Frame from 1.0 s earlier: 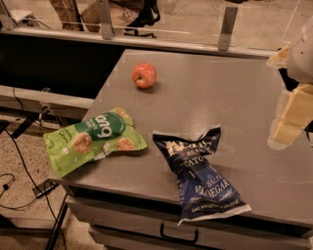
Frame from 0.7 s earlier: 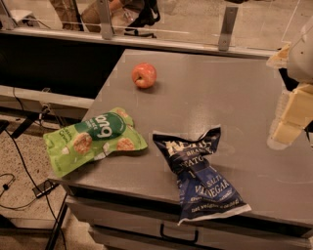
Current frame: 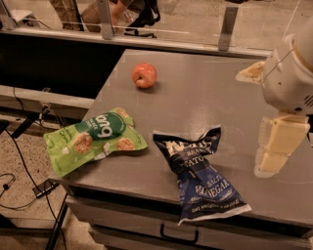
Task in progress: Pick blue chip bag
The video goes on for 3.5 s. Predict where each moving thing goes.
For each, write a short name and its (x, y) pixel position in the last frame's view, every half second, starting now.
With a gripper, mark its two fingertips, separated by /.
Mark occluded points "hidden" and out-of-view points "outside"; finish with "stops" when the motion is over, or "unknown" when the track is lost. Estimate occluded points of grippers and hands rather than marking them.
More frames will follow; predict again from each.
blue chip bag: (200, 176) (200, 176) (199, 176) (199, 176) (199, 178) (203, 174) (215, 151) (225, 130)
robot gripper: (237, 77)/(263, 175) (201, 105)/(250, 203) (181, 124)/(236, 214) (171, 138)/(220, 216) (167, 154)/(206, 214) (172, 157)/(200, 203) (186, 133)/(210, 179) (195, 111)/(220, 159)

